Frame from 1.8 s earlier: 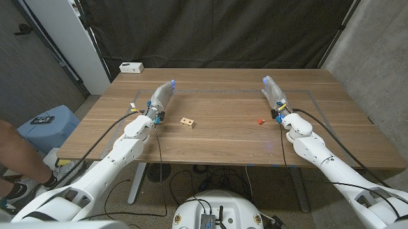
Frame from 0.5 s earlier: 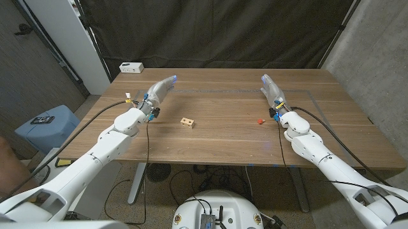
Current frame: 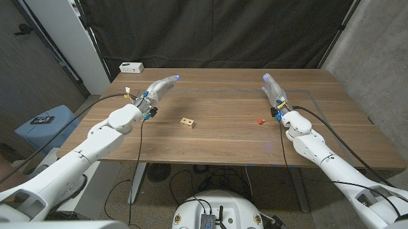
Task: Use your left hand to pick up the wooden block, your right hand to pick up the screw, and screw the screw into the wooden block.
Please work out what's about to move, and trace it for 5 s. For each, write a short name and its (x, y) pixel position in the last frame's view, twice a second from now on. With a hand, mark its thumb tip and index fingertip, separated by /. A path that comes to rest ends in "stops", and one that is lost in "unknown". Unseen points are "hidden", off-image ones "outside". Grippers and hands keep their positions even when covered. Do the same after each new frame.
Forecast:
left hand: (173, 86)/(178, 77) (177, 84)/(181, 78) (179, 91)/(183, 82) (181, 97)/(185, 87) (182, 104)/(187, 91) (182, 110)/(187, 96) (182, 115)/(189, 100) (182, 118)/(190, 103) (182, 121)/(190, 105) (182, 124)/(191, 108) (182, 127)/(191, 111)

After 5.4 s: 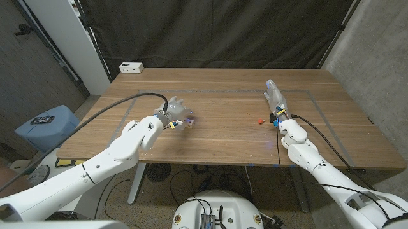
wooden block with holes: (187, 123) (187, 123) (187, 123) (187, 123) (187, 123) (187, 123) (188, 123) (189, 122) (191, 121) (194, 116) (197, 110)
left hand: (182, 128)/(192, 113) (181, 130)/(192, 115) (181, 130)/(193, 116) (182, 130)/(193, 117) (182, 130)/(193, 118) (183, 130)/(193, 119) (184, 129)/(192, 120) (184, 129)/(192, 120) (186, 127)/(193, 118) (190, 121)/(195, 113) (195, 116)/(198, 107)

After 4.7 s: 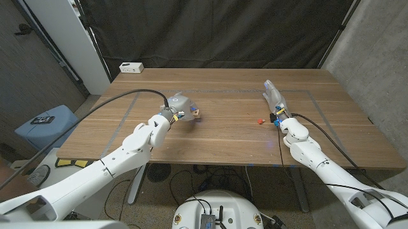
wooden block with holes: (195, 113) (197, 108) (201, 102) (208, 100) (211, 97) (214, 95) (216, 94) (218, 93) (220, 93) (222, 93) (224, 94)
left hand: (192, 119)/(196, 110) (197, 113)/(198, 104) (203, 109)/(202, 99) (209, 106)/(208, 96) (211, 102)/(211, 94) (214, 101)/(213, 92) (216, 99)/(215, 91) (218, 98)/(217, 90) (220, 98)/(219, 90) (222, 98)/(221, 90) (224, 99)/(223, 91)
right hand: (263, 94)/(266, 83) (264, 93)/(265, 83) (266, 92)/(265, 82) (266, 94)/(263, 85) (262, 92)/(264, 87) (261, 96)/(262, 89) (259, 101)/(261, 91) (259, 106)/(259, 93) (260, 109)/(259, 96) (262, 113)/(258, 99) (262, 117)/(257, 102)

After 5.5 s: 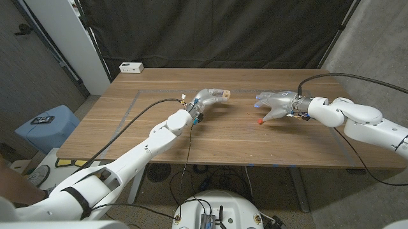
right hand: (263, 121)/(256, 105) (265, 123)/(255, 109) (265, 125)/(254, 112) (264, 126)/(254, 113) (264, 126)/(254, 114) (264, 126)/(255, 115) (263, 126)/(256, 116) stops

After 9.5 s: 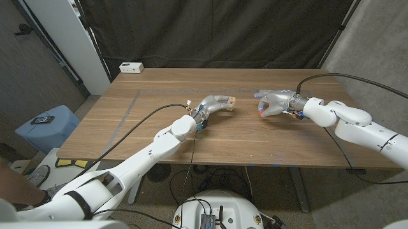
wooden block with holes: (231, 101) (232, 100) (233, 99) (234, 99) (236, 97) (238, 97) (239, 97) (241, 97) (243, 96) stops
screw with red head: (261, 113) (261, 108) (260, 103) (259, 98) (258, 93) (259, 88) (261, 87) (260, 85) (259, 83) (258, 82) (256, 81)
left hand: (231, 107)/(230, 98) (232, 106)/(231, 97) (233, 105)/(232, 96) (234, 104)/(233, 95) (235, 103)/(235, 94) (237, 103)/(237, 94) (238, 102)/(238, 94) (240, 102)/(240, 94) (243, 102)/(242, 94) stops
right hand: (262, 116)/(259, 110) (261, 110)/(259, 105) (259, 105)/(259, 99) (258, 99)/(259, 94) (257, 95)/(259, 90) (258, 89)/(261, 85) (260, 86)/(262, 81) (259, 84)/(262, 80) (259, 82)/(262, 79) (258, 80)/(262, 77) (255, 78)/(259, 76)

